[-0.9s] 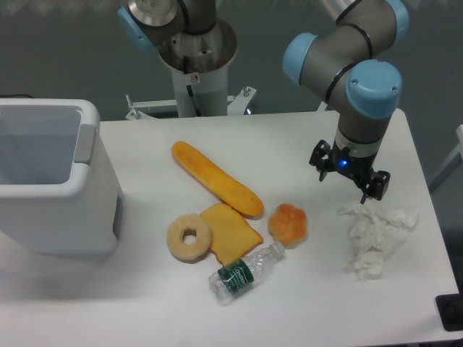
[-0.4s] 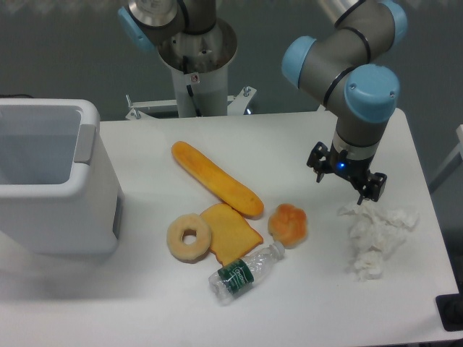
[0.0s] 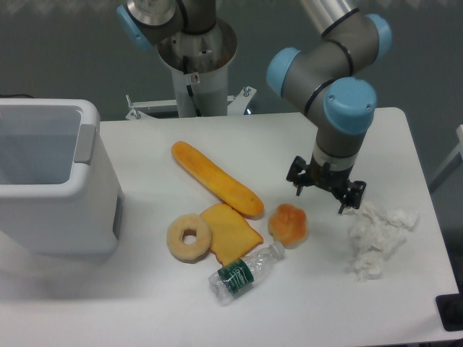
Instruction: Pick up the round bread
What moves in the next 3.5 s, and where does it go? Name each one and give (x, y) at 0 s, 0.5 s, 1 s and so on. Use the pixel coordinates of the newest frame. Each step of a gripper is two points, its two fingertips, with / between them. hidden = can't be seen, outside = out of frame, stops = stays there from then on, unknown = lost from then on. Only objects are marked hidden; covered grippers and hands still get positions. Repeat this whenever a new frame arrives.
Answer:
round orange bread roll: (288, 225) (288, 225) (288, 225) (288, 225) (288, 228) (299, 229) (326, 224) (344, 220)
gripper: (341, 207)/(302, 192) (319, 217)/(280, 205) (316, 225)/(279, 213) (311, 230)/(277, 219) (297, 228)/(287, 225) (299, 226)/(295, 224) (332, 219)/(332, 219) (350, 206)/(350, 206)

